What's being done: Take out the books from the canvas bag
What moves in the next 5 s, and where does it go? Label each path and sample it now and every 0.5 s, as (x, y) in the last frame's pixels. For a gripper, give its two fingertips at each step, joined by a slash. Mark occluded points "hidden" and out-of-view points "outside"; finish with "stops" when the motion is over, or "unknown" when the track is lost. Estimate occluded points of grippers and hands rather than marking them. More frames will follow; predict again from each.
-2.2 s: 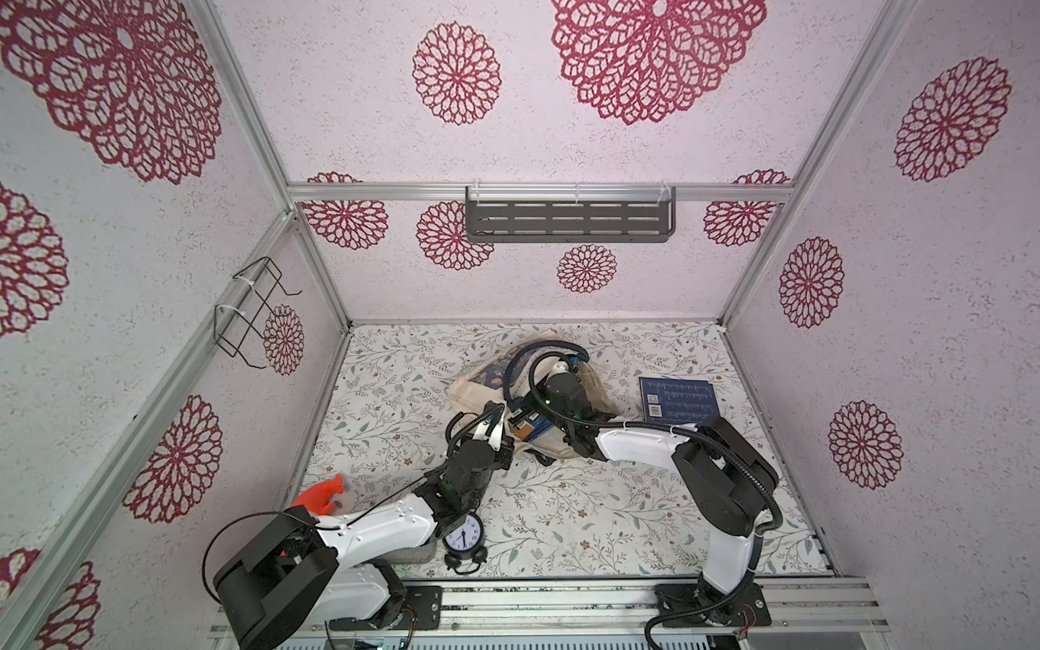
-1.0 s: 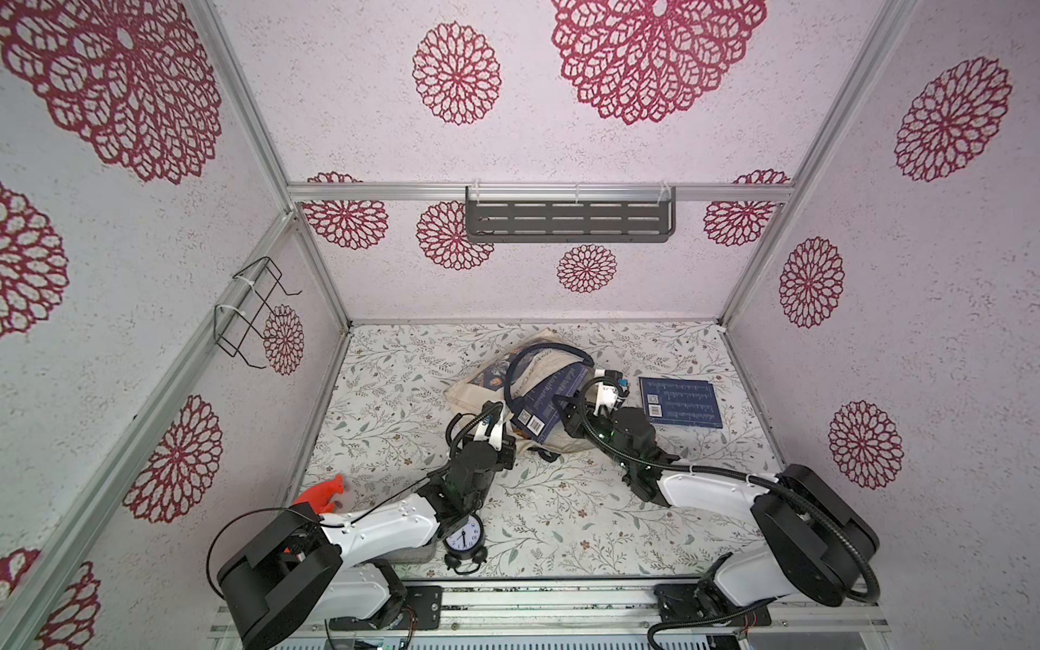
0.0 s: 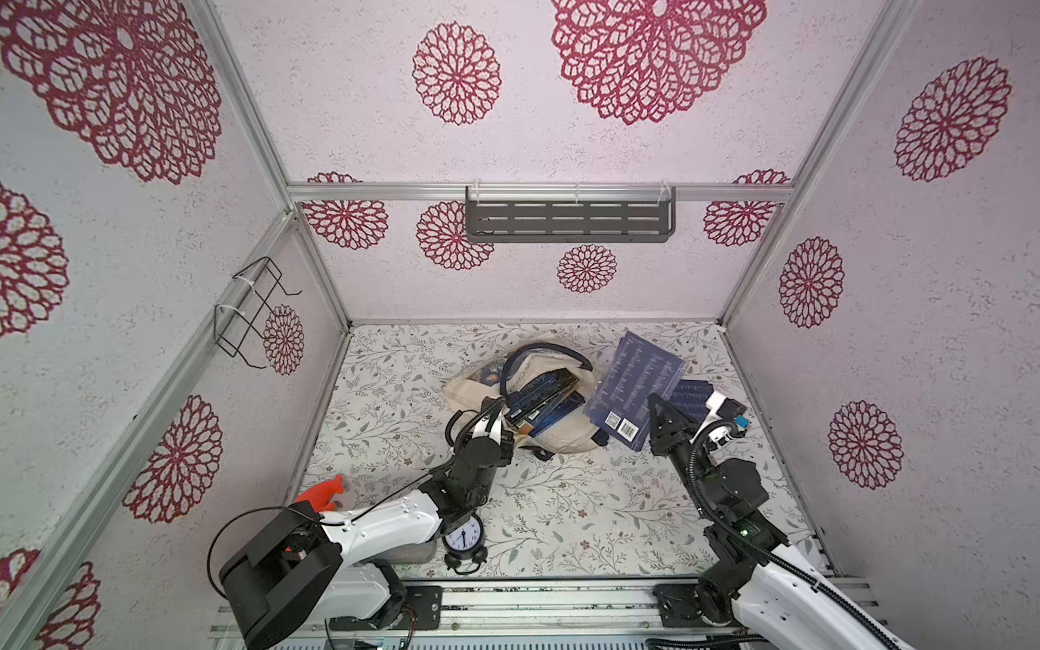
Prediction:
dark purple-navy book: (635, 390) (623, 399) (610, 409) (588, 432) (570, 443) (570, 419) (573, 398) (577, 407) (576, 411) stops
thin blue book: hidden hidden (603, 416) (587, 435) (571, 447) (570, 425) (573, 405) (577, 411) stops
robot's right gripper: (649, 396)/(654, 397) (674, 394)/(679, 396) (634, 408)/(637, 410) (600, 434)/(603, 435) (588, 443)/(591, 444) (587, 401)/(590, 403) (590, 387)/(593, 388) (594, 403)/(597, 405) (592, 404)/(599, 410) (585, 399)/(601, 407) (584, 399)/(602, 407)

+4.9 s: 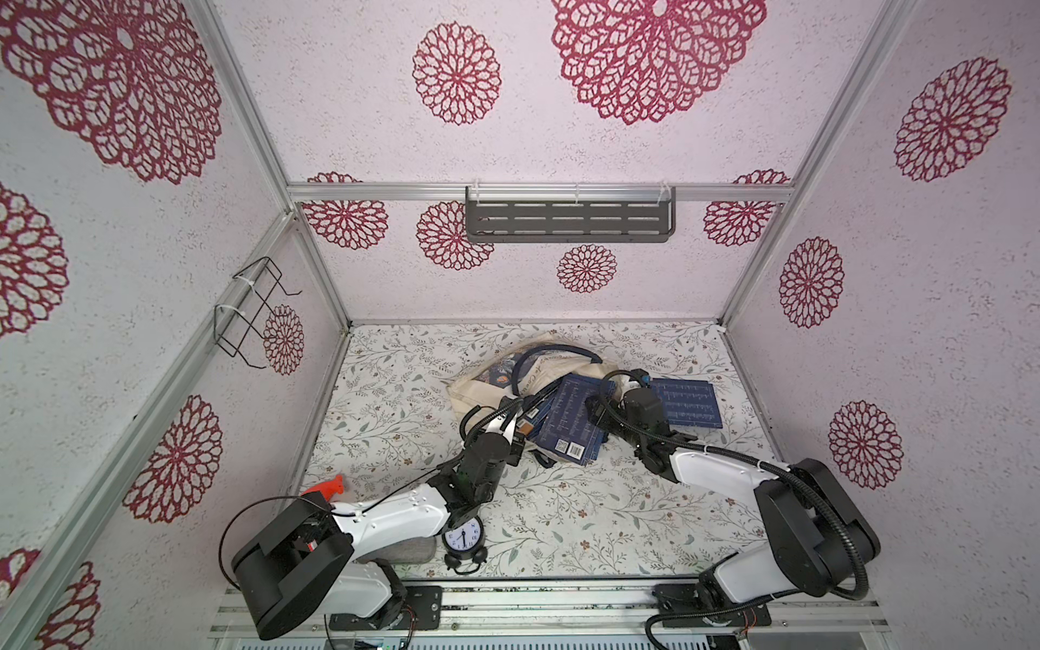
thin blue book: (575, 419) (577, 417) (580, 415) (580, 419) (580, 424) (580, 426) (597, 418) (615, 412) (652, 394) (690, 375) (706, 374)
robot's right gripper: (586, 401)/(603, 409) (583, 403)/(598, 410) (584, 407)/(594, 411) (587, 417)/(595, 421) (600, 431)/(604, 434) (598, 432)/(600, 433) (611, 416)/(613, 417) (622, 410)/(625, 411) (647, 387)/(650, 389) (710, 371)/(712, 373) (712, 392)/(713, 395)

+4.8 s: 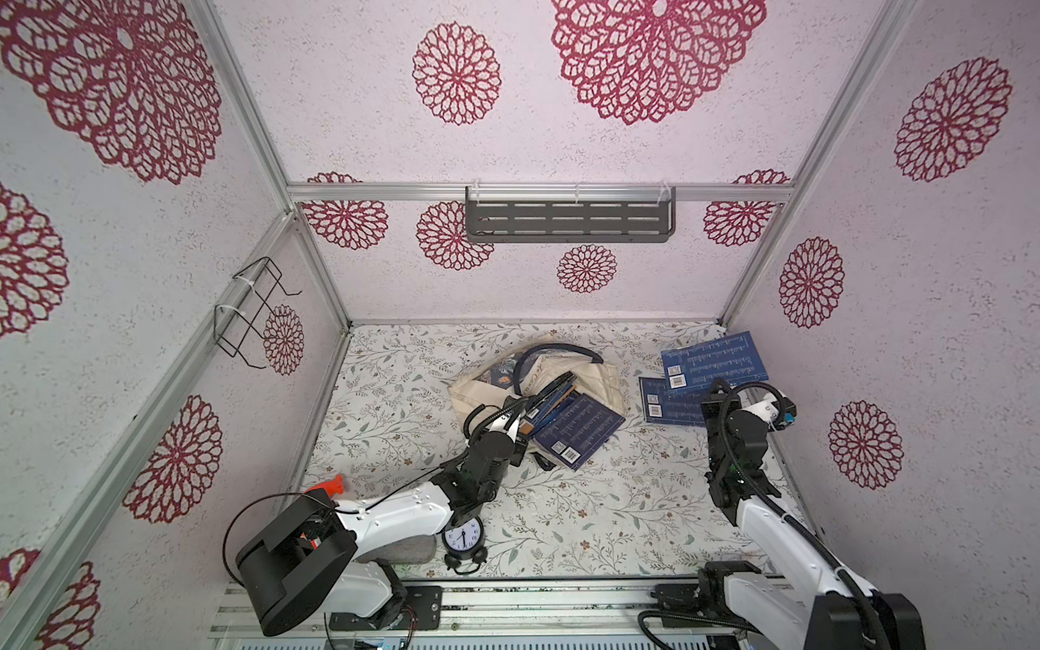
dark purple-navy book: (577, 429) (577, 429) (577, 429) (577, 429) (577, 429) (577, 429) (577, 429) (578, 428) (579, 427) (618, 420) (664, 411)
thin blue book: (713, 364) (696, 389) (683, 401) stops
robot's right gripper: (719, 379)/(720, 382) (700, 412)/(700, 415) (691, 415)/(691, 418) (690, 406)/(688, 429) (676, 395)/(683, 425) (617, 436)/(631, 454) (597, 432)/(609, 445) (587, 432)/(594, 440) (586, 429)/(587, 431) (609, 419)/(611, 421) (677, 408)/(679, 410)

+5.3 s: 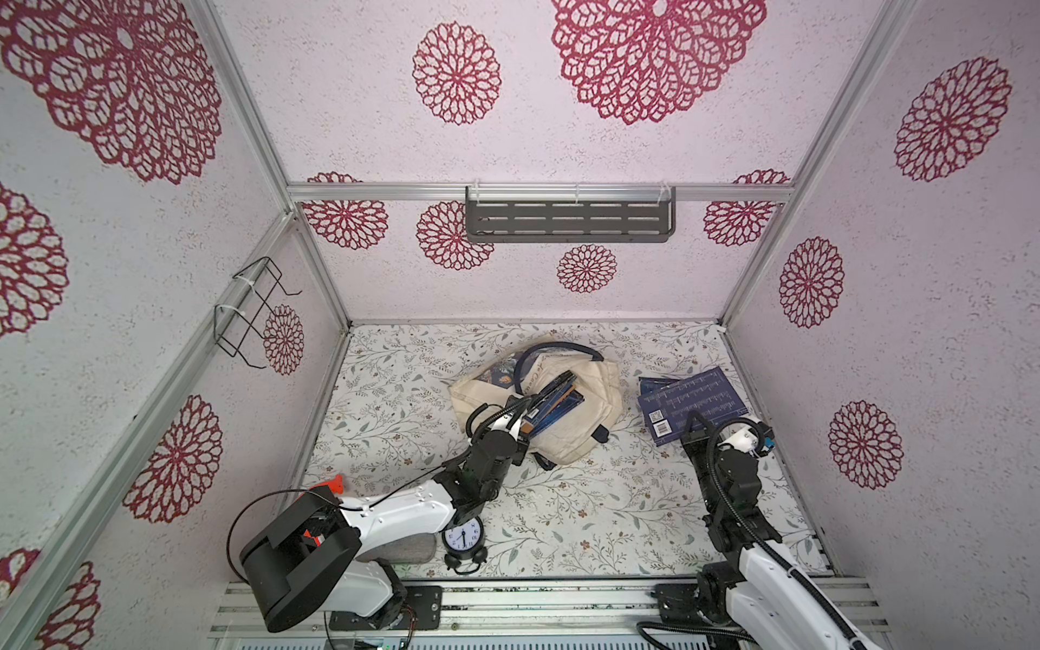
robot's left gripper: (512, 415)/(515, 416) (512, 415)/(515, 416) (512, 415)/(516, 416) (513, 414)/(516, 416) (513, 414)/(516, 416) (513, 414)/(516, 416) (513, 414)/(516, 416) (509, 418)/(512, 420) (499, 424)/(502, 425) stops
robot's right gripper: (692, 413)/(693, 415) (700, 417)/(700, 420) (694, 417)/(694, 420) (688, 409)/(687, 429) (682, 404)/(684, 429) (680, 400)/(683, 427) (682, 392)/(688, 428) (631, 395)/(648, 420) (561, 418)/(579, 427) (532, 421)/(550, 428) (520, 398)/(536, 405)

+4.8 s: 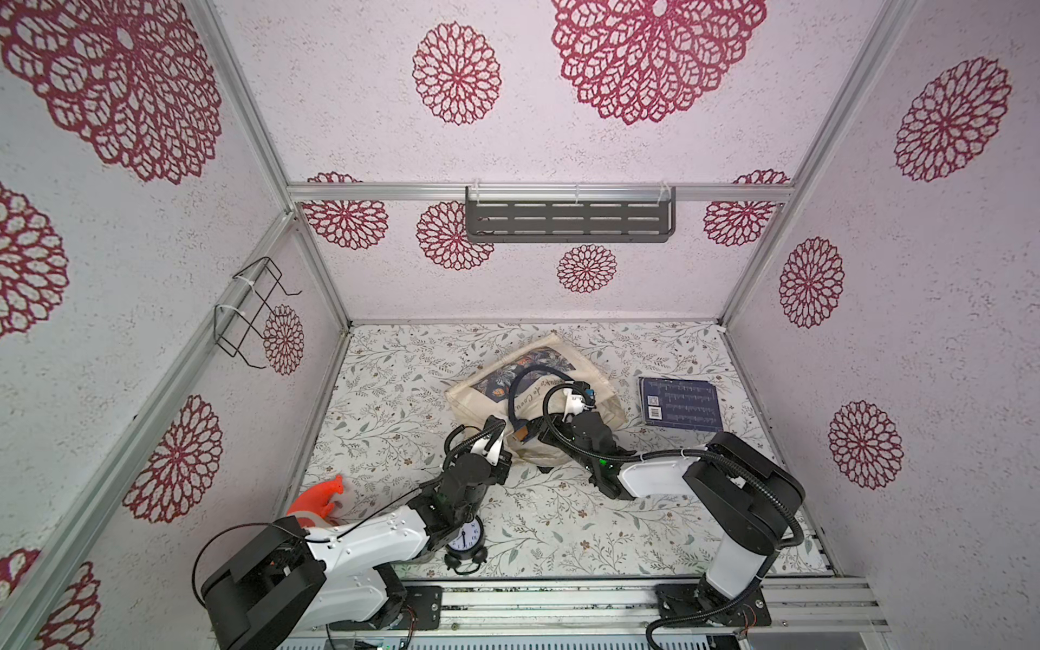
thicker blue book: hidden hidden hidden hidden hidden (531, 403) (533, 400) (543, 406) (553, 418) (554, 420) (554, 442)
robot's left gripper: (500, 430)/(503, 432) (503, 429)/(507, 430) (504, 429)/(507, 430) (504, 428)/(507, 429) (504, 428)/(508, 429) (504, 426)/(507, 427) (501, 425)/(504, 426) (480, 415)/(484, 415) stops
robot's right gripper: (522, 407)/(540, 414) (522, 396)/(539, 406) (519, 394)/(533, 405) (519, 390)/(529, 398) (516, 382)/(521, 385) (509, 376)/(517, 381) (524, 383)/(526, 384) (552, 390)/(554, 391) (573, 415)/(575, 415) (573, 412)/(575, 413) (569, 437)/(571, 437)

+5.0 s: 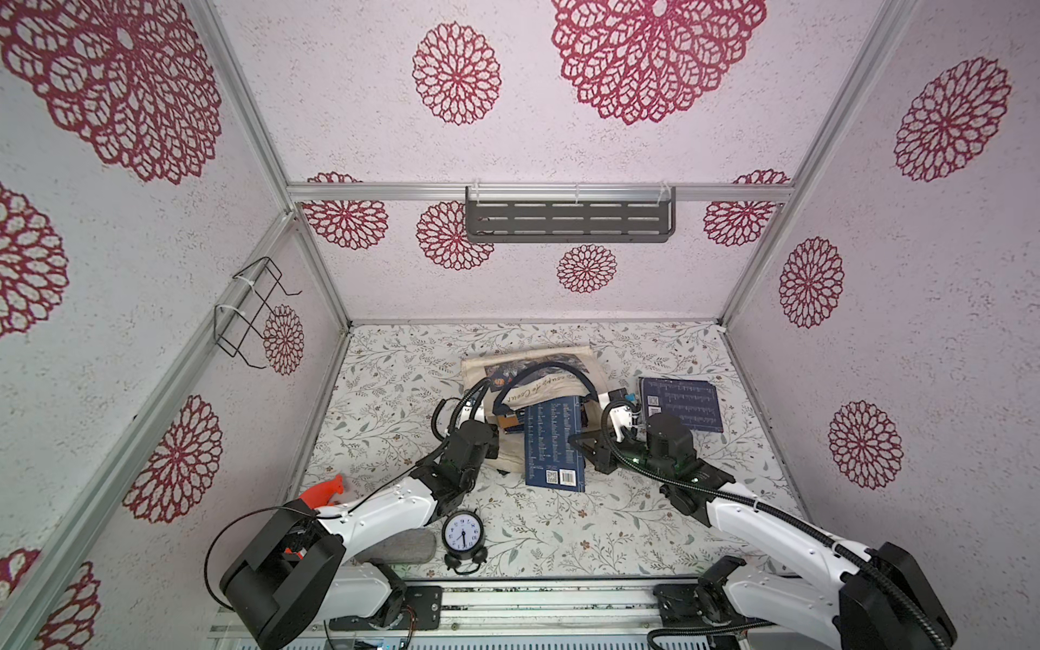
thicker blue book: (554, 444) (557, 444) (621, 374) (690, 363) (700, 385) (690, 398) (682, 402) stops
robot's right gripper: (568, 439)/(570, 439) (578, 446)/(579, 444) (634, 389)/(636, 388) (704, 374)/(705, 375) (713, 394)/(713, 397) (697, 412)/(696, 415) (691, 411)/(689, 422) (684, 402)/(682, 426) (685, 397)/(683, 426) (694, 396)/(697, 432) (657, 398)/(669, 431)

